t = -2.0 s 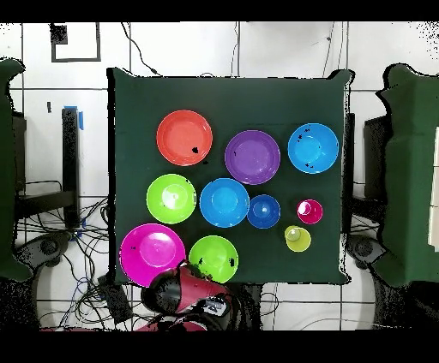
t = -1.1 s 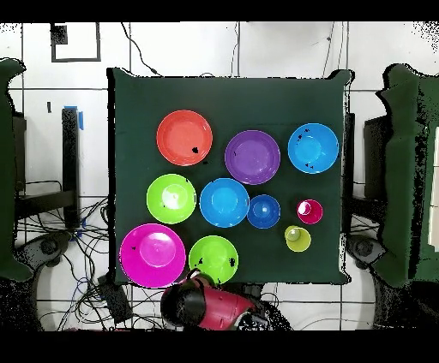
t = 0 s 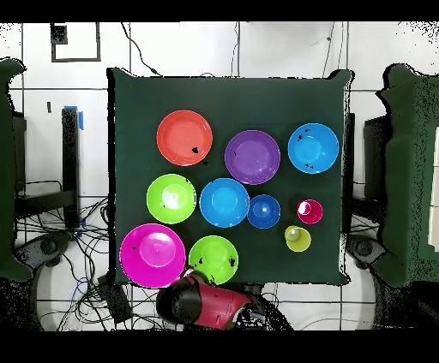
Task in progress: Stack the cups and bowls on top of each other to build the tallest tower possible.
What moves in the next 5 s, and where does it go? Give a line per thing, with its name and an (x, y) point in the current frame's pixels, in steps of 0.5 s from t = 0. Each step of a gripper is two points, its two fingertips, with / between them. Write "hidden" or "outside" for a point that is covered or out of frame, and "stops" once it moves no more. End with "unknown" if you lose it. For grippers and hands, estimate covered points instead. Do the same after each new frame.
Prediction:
gripper: (199, 271)/(210, 279) (198, 272)/(208, 279) (196, 272)/(207, 280) (193, 273)/(204, 280) (192, 276)/(203, 283) (192, 276)/(203, 283) (193, 275)/(203, 282) (193, 272)/(203, 279) (194, 266)/(204, 273) (194, 262)/(205, 269) (194, 258)/(204, 266)

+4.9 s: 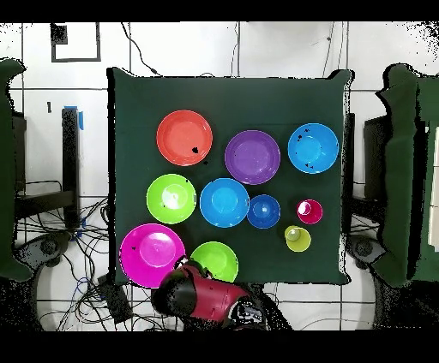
gripper: (194, 260)/(205, 267) (194, 257)/(204, 264) (191, 252)/(201, 260) (192, 249)/(201, 258) (193, 249)/(202, 258) (191, 255)/(200, 264) (192, 258)/(200, 268) (195, 257)/(203, 268) (198, 259)/(204, 270) (197, 256)/(203, 268) (191, 254)/(198, 265)

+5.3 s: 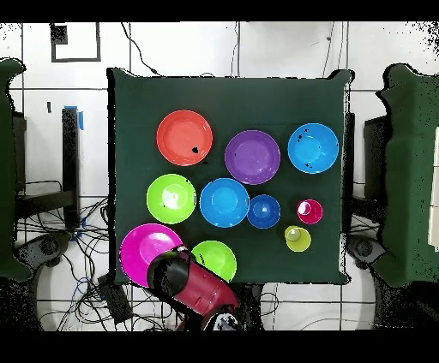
gripper: (190, 253)/(196, 265) (191, 256)/(197, 267) (192, 257)/(198, 268) (191, 254)/(197, 266) (191, 253)/(196, 265) (188, 249)/(194, 260) (187, 245)/(193, 257) (187, 244)/(194, 256) (187, 240)/(194, 251) stops

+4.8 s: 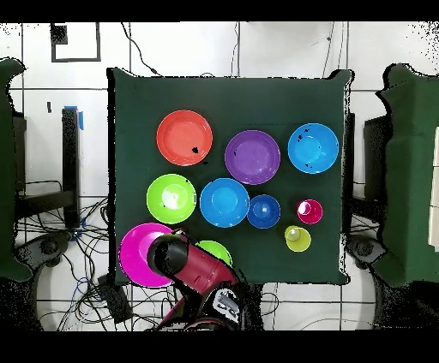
lime green bowl: (209, 264) (208, 264) (208, 268) (209, 268) (209, 268) (209, 268) (214, 267) (216, 267) (218, 268) (219, 272) (219, 275)
gripper: (187, 238)/(194, 250) (195, 238)/(201, 249) (207, 242)/(212, 254) (207, 242)/(212, 254) (208, 242)/(213, 254) (209, 241)/(213, 251) (211, 242)/(211, 242) (211, 242)/(211, 242) (211, 243)/(211, 243) (209, 249)/(209, 249) (207, 256)/(207, 256)

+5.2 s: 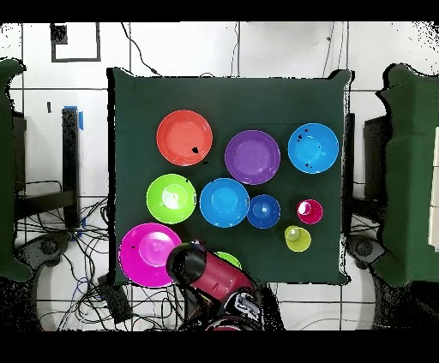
lime green bowl: (218, 277) (218, 276) (220, 276) (225, 278) (233, 282) (234, 284) (235, 283) (237, 282) (239, 280) (240, 278) (246, 277)
gripper: (207, 256)/(207, 256) (206, 255)/(206, 255) (205, 255)/(205, 255) (210, 258)/(210, 258) (216, 265)/(216, 265) (215, 269)/(215, 269) (214, 271)/(214, 271) (216, 269)/(216, 269) (217, 268)/(217, 268) (218, 266)/(218, 266) (224, 265)/(224, 265)

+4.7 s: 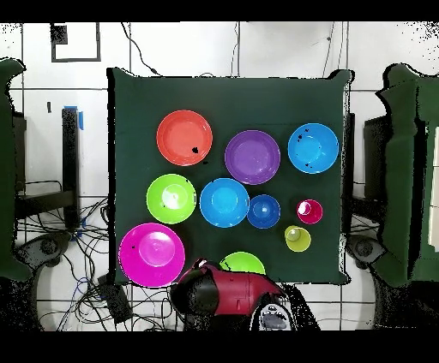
lime green bowl: (241, 278) (248, 277) (254, 272) (254, 267) (252, 263) (254, 262) (258, 262) (260, 260) (262, 257) (264, 253) (265, 251)
gripper: (219, 266)/(219, 266) (226, 265)/(226, 265) (231, 261)/(231, 261) (232, 255)/(232, 255) (229, 251)/(229, 251) (230, 249)/(230, 249) (235, 249)/(235, 249) (236, 248)/(236, 248) (238, 246)/(238, 246) (241, 242)/(241, 242) (242, 238)/(242, 238)

